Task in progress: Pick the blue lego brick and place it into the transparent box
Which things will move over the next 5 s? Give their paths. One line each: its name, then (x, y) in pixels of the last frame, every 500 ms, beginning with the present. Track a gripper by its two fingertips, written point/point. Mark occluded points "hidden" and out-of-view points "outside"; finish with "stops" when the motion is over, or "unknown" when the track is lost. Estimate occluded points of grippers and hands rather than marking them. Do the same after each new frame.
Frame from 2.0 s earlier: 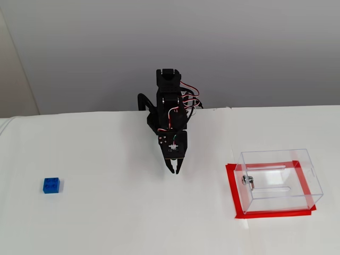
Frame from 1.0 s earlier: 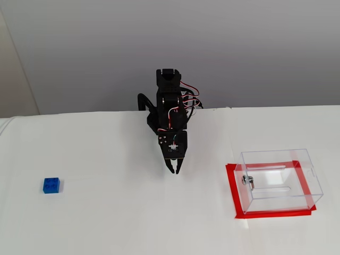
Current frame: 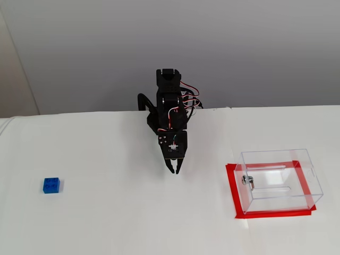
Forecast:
gripper: (175, 172)/(175, 172) (175, 172)/(175, 172) (175, 172)/(175, 172) (175, 172)/(175, 172) (175, 172)/(175, 172) (175, 172)/(175, 172) (175, 172)/(175, 172) (173, 173)/(173, 173) (174, 170)/(174, 170) (173, 161)/(173, 161) (175, 162)/(174, 162)

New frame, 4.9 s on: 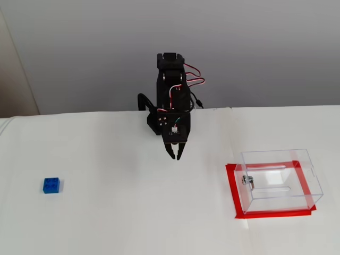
gripper: (174, 162)/(174, 162) (175, 162)/(175, 162) (157, 161)/(156, 161) (129, 155)/(129, 154) (100, 150)/(100, 150) (77, 148)/(77, 148) (77, 149)/(77, 149) (73, 164)/(68, 158) (62, 175)/(57, 167) (57, 180)/(50, 166) (53, 191)/(46, 177)

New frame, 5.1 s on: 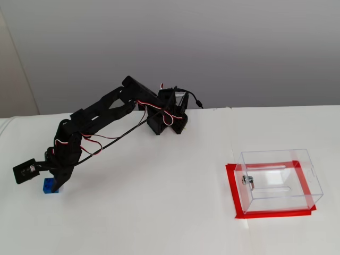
blue lego brick: (51, 185) (51, 185) (51, 186) (51, 187) (50, 187) (49, 187) (44, 186) (41, 169) (54, 159) (97, 176) (177, 188)
gripper: (53, 192)/(46, 178) (55, 195)/(49, 181) (55, 196)/(48, 182) (54, 196)/(50, 186) (55, 194)/(52, 185) (55, 193)/(52, 186) (48, 196)/(45, 188) (46, 182)/(41, 174) (60, 173)/(54, 166) (103, 190)/(93, 185) (181, 197)/(169, 197)

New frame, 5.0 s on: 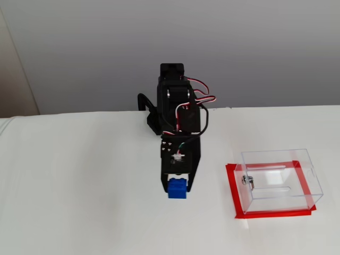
blue lego brick: (177, 188) (219, 179) (261, 169) (293, 164) (283, 178) (280, 182) stops
gripper: (181, 197)/(169, 197) (246, 184)/(236, 189) (292, 168)/(285, 175) (298, 161)/(292, 168) (298, 161)/(287, 174) (298, 161)/(283, 178) (298, 161)/(286, 175) (291, 168)/(291, 168) (244, 172)/(244, 173) (191, 168)/(191, 168) (173, 167)/(173, 167)

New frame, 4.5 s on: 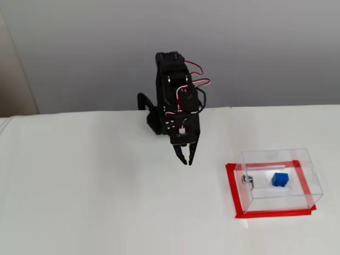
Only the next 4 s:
gripper: (191, 168)/(191, 168) (173, 167)/(173, 167) (172, 171)/(172, 171) (171, 174)/(171, 174) (167, 173)/(167, 173) stops

